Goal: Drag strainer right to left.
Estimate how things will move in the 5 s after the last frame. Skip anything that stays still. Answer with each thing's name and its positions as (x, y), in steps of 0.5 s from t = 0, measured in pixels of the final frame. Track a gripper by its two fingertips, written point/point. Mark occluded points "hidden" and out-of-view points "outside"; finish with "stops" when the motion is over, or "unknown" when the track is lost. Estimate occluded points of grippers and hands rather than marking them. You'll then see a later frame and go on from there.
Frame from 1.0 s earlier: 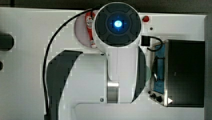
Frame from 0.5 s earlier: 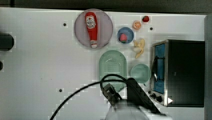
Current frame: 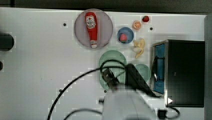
green oval strainer: (113, 71) (113, 71) (113, 71) (113, 71) (111, 72) (104, 73) (93, 74) (78, 72) (66, 71) (56, 71) (49, 70)
gripper: (124, 97)/(110, 76) (113, 84)/(108, 68) (110, 79)/(108, 65) (107, 77)/(105, 64) (103, 81)/(102, 68) (96, 79)/(95, 66) (83, 81)/(83, 67) (68, 80)/(67, 67) (58, 78)/(57, 65) (52, 77)/(53, 63) (44, 77)/(44, 64)

